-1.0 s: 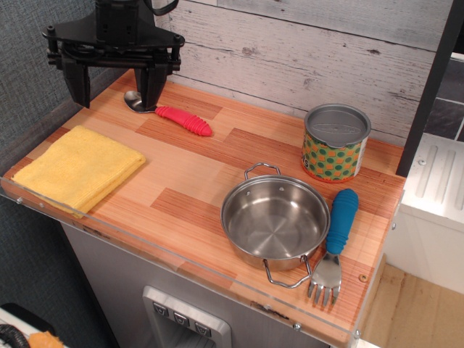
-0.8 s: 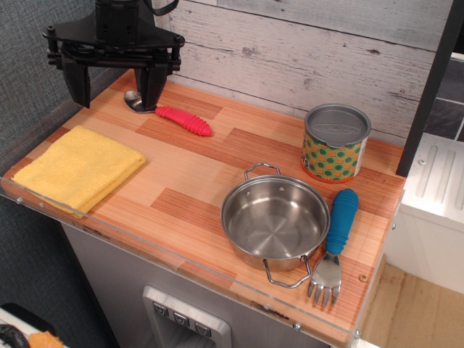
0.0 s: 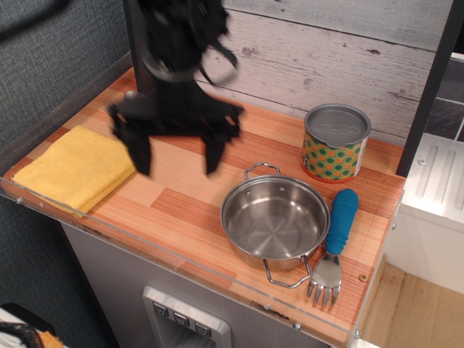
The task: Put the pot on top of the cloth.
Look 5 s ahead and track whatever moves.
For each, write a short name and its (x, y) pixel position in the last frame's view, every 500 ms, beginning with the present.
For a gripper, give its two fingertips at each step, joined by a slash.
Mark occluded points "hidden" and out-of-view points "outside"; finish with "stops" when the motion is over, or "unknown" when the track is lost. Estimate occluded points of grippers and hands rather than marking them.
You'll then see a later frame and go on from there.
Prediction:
steel pot: (276, 223) (276, 223) (276, 223) (269, 223) (249, 217) (185, 180) (122, 142) (84, 140) (74, 147) (68, 155) (68, 157)
black robot gripper: (146, 175)/(210, 174) (182, 219)/(241, 220) (204, 249)/(259, 252) (207, 246)/(232, 243) (194, 231)/(205, 228) (132, 197)/(143, 192) (70, 164)/(81, 157) (35, 160)/(47, 153) (28, 168)/(40, 161) (22, 178)/(34, 171) (23, 185)/(38, 176)

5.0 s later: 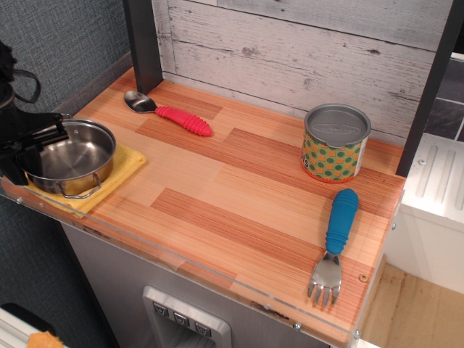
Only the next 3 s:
black robot gripper: (23, 185)/(38, 176) (0, 175)/(40, 165) (0, 145)/(42, 136) (36, 141)/(92, 133) (82, 138)/(146, 131) (136, 136)/(200, 135) (207, 153)/(273, 162)

